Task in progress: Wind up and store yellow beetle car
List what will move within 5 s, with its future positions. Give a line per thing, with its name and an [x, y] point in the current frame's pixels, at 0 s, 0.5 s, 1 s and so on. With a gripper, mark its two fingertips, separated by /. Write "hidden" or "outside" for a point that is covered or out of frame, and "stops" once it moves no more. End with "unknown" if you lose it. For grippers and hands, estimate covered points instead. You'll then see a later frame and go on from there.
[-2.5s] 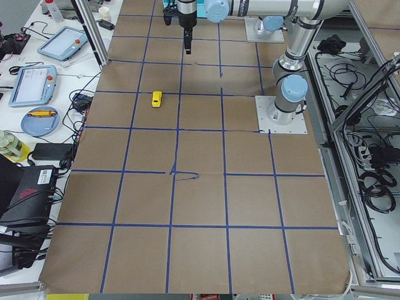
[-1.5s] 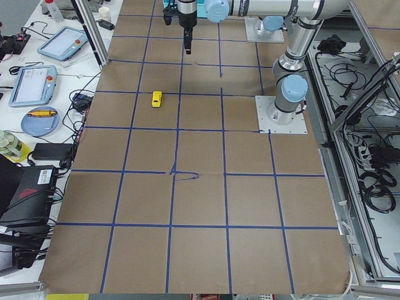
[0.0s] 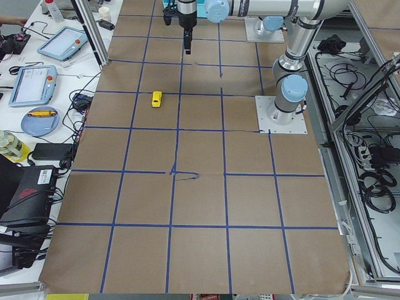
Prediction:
robot's left gripper: [189, 55]/[190, 42] [189, 55]/[190, 43] [189, 55]/[190, 43] [180, 58]/[184, 46] [158, 69]/[171, 60] [148, 81]/[164, 79] [148, 91]/[164, 91] [149, 95]/[164, 95] [150, 97]/[163, 97] [153, 98]/[159, 98] [153, 98]/[159, 98]

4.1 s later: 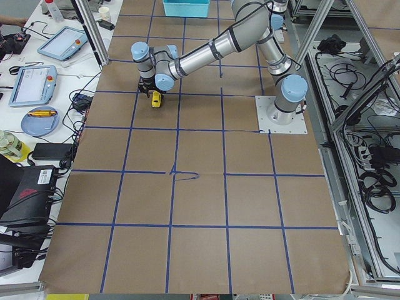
yellow toy beetle car: [157, 99] [156, 99] [156, 100] [155, 100] [154, 104] [153, 109] [151, 114] [151, 115] [152, 113] [152, 111] [152, 109]
robot's left gripper: [150, 97]/[163, 97] [153, 98]/[159, 98] [152, 98]/[159, 98] [152, 99]/[159, 99] [151, 104]/[158, 104] [150, 109]/[157, 110] [149, 113]/[156, 113] [148, 114]/[156, 114] [148, 114]/[155, 115] [147, 114]/[156, 115] [143, 113]/[159, 114]

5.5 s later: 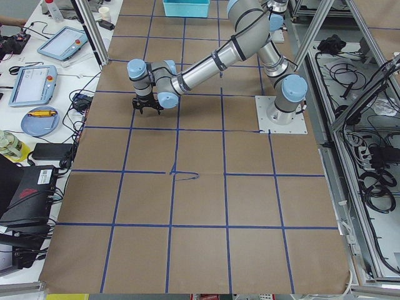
robot's left gripper: [143, 113]/[159, 114] [146, 106]/[163, 104] [158, 83]/[174, 75] [171, 61]/[183, 51] [185, 52]/[189, 39] [190, 49]/[189, 36] [188, 48]/[187, 35] [185, 50]/[184, 37] stops
robot's right gripper: outside outside outside [190, 1]/outside [184, 11]/[176, 3] [180, 16]/[169, 11] [178, 22]/[167, 17] [178, 27]/[168, 24] [177, 28]/[169, 26] [175, 23]/[169, 22] [176, 3]/[170, 2]

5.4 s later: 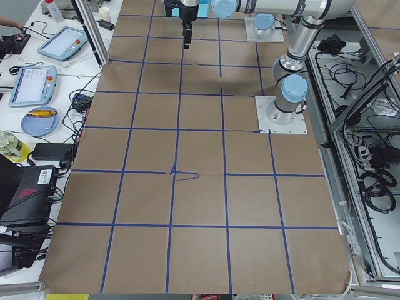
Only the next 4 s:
robot's right gripper: outside outside outside [187, 1]/[181, 1] [187, 1]/[180, 2] outside outside outside outside

